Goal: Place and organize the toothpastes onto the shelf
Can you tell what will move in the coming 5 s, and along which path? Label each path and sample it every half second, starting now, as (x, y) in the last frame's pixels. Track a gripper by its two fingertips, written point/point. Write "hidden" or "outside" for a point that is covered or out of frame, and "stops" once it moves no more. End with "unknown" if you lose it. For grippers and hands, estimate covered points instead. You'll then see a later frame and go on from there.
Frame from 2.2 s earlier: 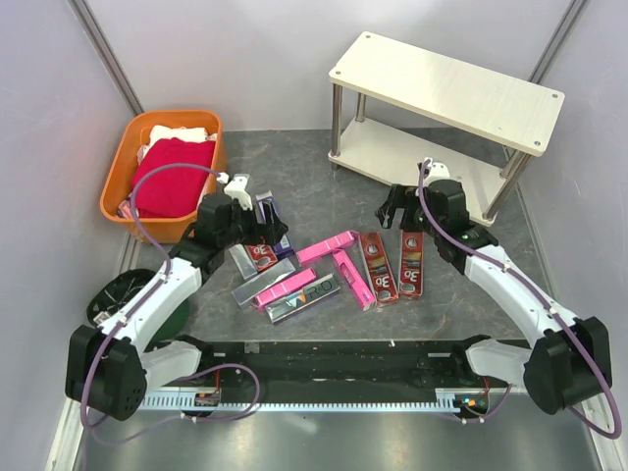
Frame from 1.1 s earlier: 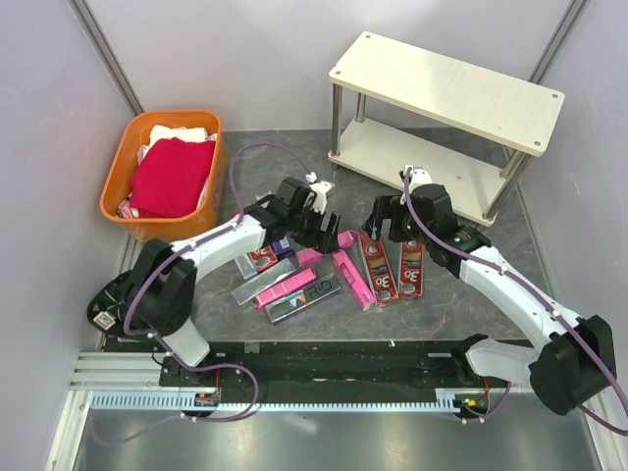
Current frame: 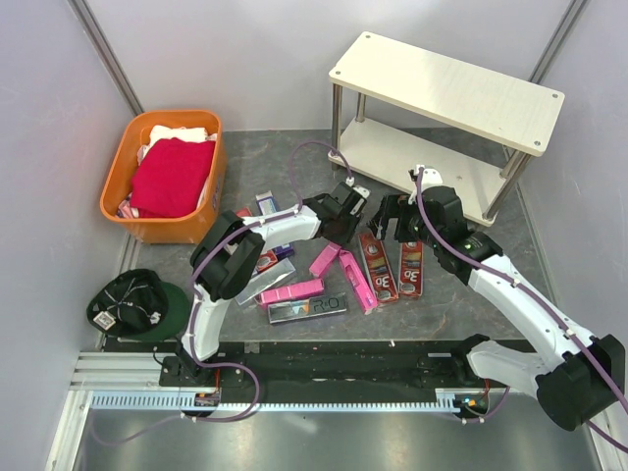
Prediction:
pink toothpaste box: (332, 249) (319, 241) (301, 210) (312, 212) (320, 213) (319, 212) (320, 213) (325, 217) (332, 206) (342, 184) (356, 156)
robot's left gripper: (338, 239)/(348, 243) (326, 223)/(335, 227) (310, 196)/(318, 197) (332, 192)/(336, 191) (336, 196)/(337, 195) (335, 194)/(333, 194) (336, 195)/(332, 194) (308, 180)/(315, 176) (279, 186)/(297, 179) (276, 184)/(293, 181) (300, 185)/(300, 181)
robot's right gripper: (369, 223)/(399, 222) (367, 221)/(397, 220) (353, 223)/(379, 219) (322, 230)/(341, 223) (311, 215)/(324, 212) (309, 212)/(314, 211) (310, 214)/(315, 213) (315, 218)/(321, 217) (320, 208)/(326, 207) (331, 189)/(338, 188) (350, 148)/(354, 149)

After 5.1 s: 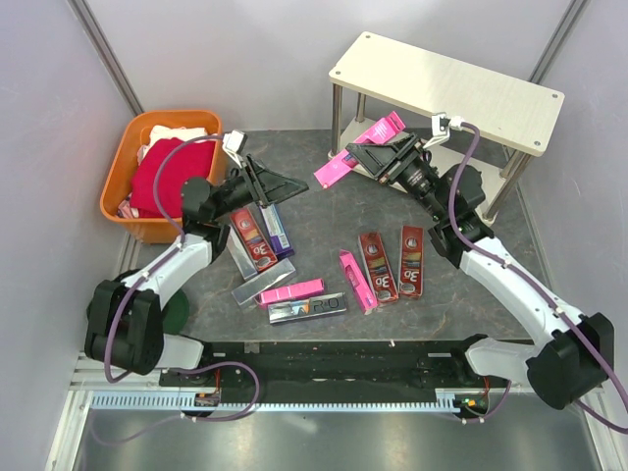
pink toothpaste box: (359, 149) (358, 150) (358, 151) (347, 167) (333, 186) (342, 187) (362, 161) (369, 145) (365, 141) (363, 145) (361, 148)
robot's left gripper: (307, 185)/(306, 183) (328, 178)/(324, 178) (333, 176)/(332, 176) (321, 185)/(322, 184) (312, 206)/(313, 204) (319, 207)/(321, 203) (351, 177)/(353, 171) (358, 157)/(360, 150) (357, 158)/(359, 150) (355, 165)/(363, 143) (347, 177)/(362, 157)
robot's right gripper: (350, 145)/(353, 147) (348, 145)/(351, 147) (348, 147)/(351, 149) (351, 151)/(364, 159) (361, 156)/(382, 164) (371, 152)/(395, 158) (377, 149)/(401, 155) stops

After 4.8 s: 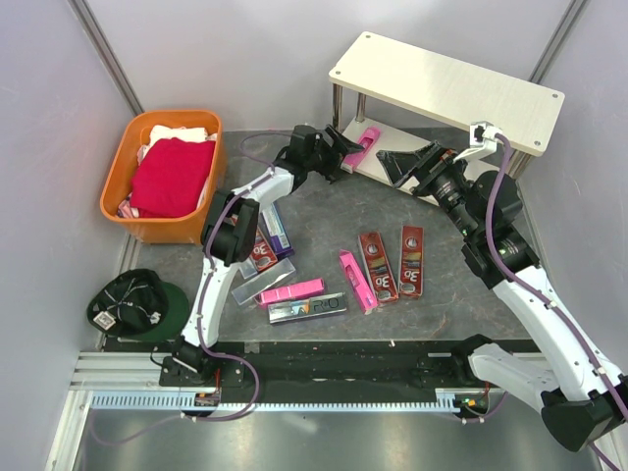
robot's left gripper: (350, 171)/(363, 150) (346, 177)/(361, 159) (352, 166)/(362, 151) (346, 178)/(359, 161) (309, 180)/(331, 172) (278, 245)/(303, 238) (276, 251)/(302, 243) (277, 252)/(302, 244) (276, 255)/(301, 247) (275, 259)/(300, 251) (274, 260)/(299, 252)
robot's right gripper: (381, 152)/(405, 156) (379, 153)/(402, 158) (378, 155)/(401, 160) (376, 157)/(399, 162) (369, 174)/(394, 176) (355, 203)/(382, 203) (341, 250)/(364, 245) (336, 265)/(352, 260) (329, 264)/(343, 259) (331, 264)/(348, 258) (335, 272)/(350, 265)

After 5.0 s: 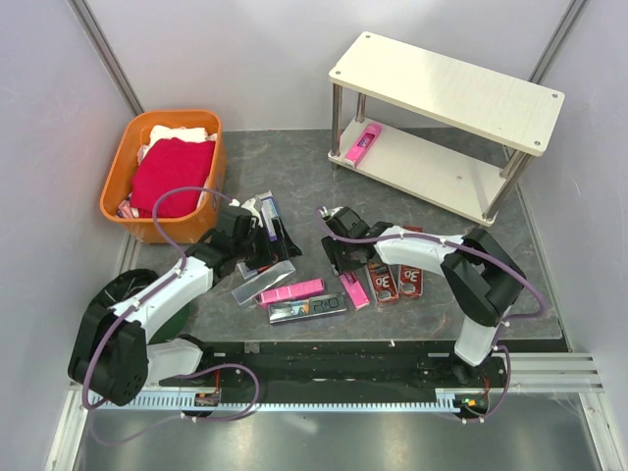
pink toothpaste box: (349, 279) (350, 278) (345, 250) (373, 189) (388, 167) (393, 163) (387, 162) (351, 188) (360, 190) (376, 175) (386, 157)
robot's left gripper: (274, 260)/(299, 252) (274, 258)/(299, 251) (278, 250)/(302, 244) (313, 211)/(336, 213) (347, 194)/(370, 205) (369, 191)/(381, 197) (366, 190)/(375, 194) (334, 213)/(340, 214) (344, 224)/(348, 223) (376, 195)/(380, 192) (385, 175)/(388, 170)
robot's right gripper: (335, 271)/(350, 265) (342, 269)/(346, 267) (338, 240)/(345, 238) (373, 166)/(379, 169) (397, 150)/(402, 155) (398, 150)/(402, 155) (393, 141)/(409, 159) (395, 141)/(414, 160) (394, 147)/(417, 165) (397, 150)/(423, 166) (401, 152)/(429, 167)

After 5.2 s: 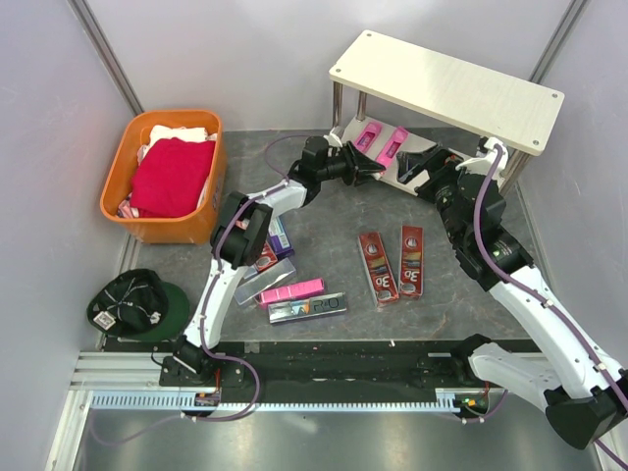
robot's left gripper: (380, 174)/(383, 168) (372, 169)/(375, 162) (385, 177)/(388, 170) (387, 176)/(393, 165) (380, 185)/(391, 164) (371, 193)/(384, 173) (345, 211)/(362, 196) (310, 234)/(331, 225) (301, 247)/(323, 239) stops
robot's right gripper: (402, 153)/(430, 167) (401, 155)/(430, 170) (396, 158)/(424, 172) (382, 175)/(410, 187) (374, 198)/(399, 211) (369, 206)/(392, 220) (367, 207)/(390, 221) (378, 193)/(397, 208) (386, 171)/(401, 186) (384, 167)/(391, 175) (378, 155)/(383, 160)

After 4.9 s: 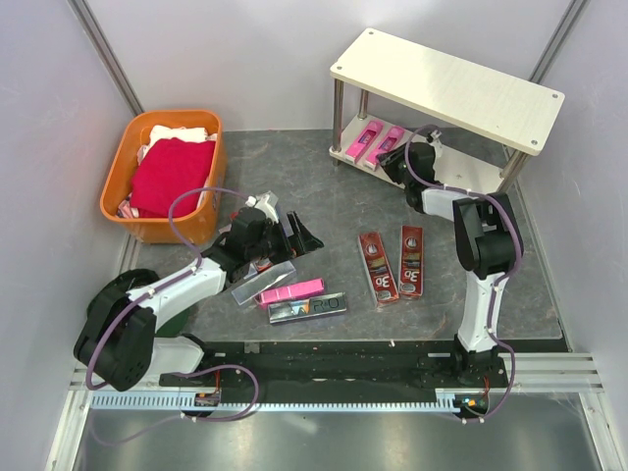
pink toothpaste box: (290, 292) (290, 292) (290, 292) (290, 292) (290, 292) (291, 293) (291, 293) (302, 295) (305, 298) (303, 285) (316, 255)
silver R&O toothpaste box: (307, 308) (307, 308) (307, 308) (307, 308) (307, 308) (307, 308) (307, 308) (322, 305) (331, 308) stops
robot's left gripper: (299, 252)/(321, 244) (299, 251)/(321, 243) (297, 254)/(320, 245) (287, 252)/(311, 246) (284, 250)/(309, 247) (268, 247)/(294, 243) (288, 284)/(313, 289) (302, 286)/(325, 294) (313, 283)/(326, 286) (300, 267)/(311, 269) (318, 234)/(325, 235)
robot's right gripper: (379, 157)/(384, 162) (373, 154)/(377, 159) (366, 151)/(382, 168) (374, 180)/(391, 197) (368, 191)/(389, 202) (354, 218)/(377, 226) (350, 221)/(374, 228) (351, 221)/(374, 229) (351, 222)/(375, 229) (350, 223)/(372, 229) (330, 230)/(343, 229)

